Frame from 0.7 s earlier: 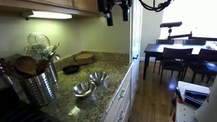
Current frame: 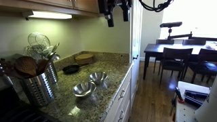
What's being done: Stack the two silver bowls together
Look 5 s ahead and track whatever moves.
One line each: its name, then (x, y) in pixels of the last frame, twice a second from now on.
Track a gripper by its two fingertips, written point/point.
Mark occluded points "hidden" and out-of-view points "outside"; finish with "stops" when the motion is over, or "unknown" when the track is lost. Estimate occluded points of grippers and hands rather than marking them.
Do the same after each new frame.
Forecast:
silver bowl: (98, 78) (98, 78) (98, 78) (98, 78) (98, 78) (98, 78) (98, 78) (98, 78) (98, 78) (97, 77) (94, 76)
gripper: (125, 21)/(111, 25) (127, 37)/(115, 46) (123, 54)/(112, 62) (123, 60)/(112, 67) (121, 63)/(110, 69) (117, 69)/(106, 74) (114, 73)/(103, 75) (112, 75)/(102, 76) (109, 77)/(105, 77) (106, 76)/(105, 76) (102, 76)/(101, 76)

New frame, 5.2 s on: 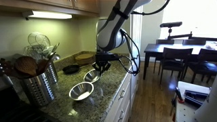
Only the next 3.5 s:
silver bowl: (92, 76) (97, 73) (93, 74) (86, 79) (84, 83) (83, 87) (82, 90) (82, 91)
gripper: (102, 74)/(101, 75) (107, 70)/(106, 70) (102, 72)/(101, 72) (97, 76)/(96, 77) (96, 80)/(94, 81) (92, 84)/(91, 84) (94, 84)/(87, 85) (99, 79)/(87, 82)

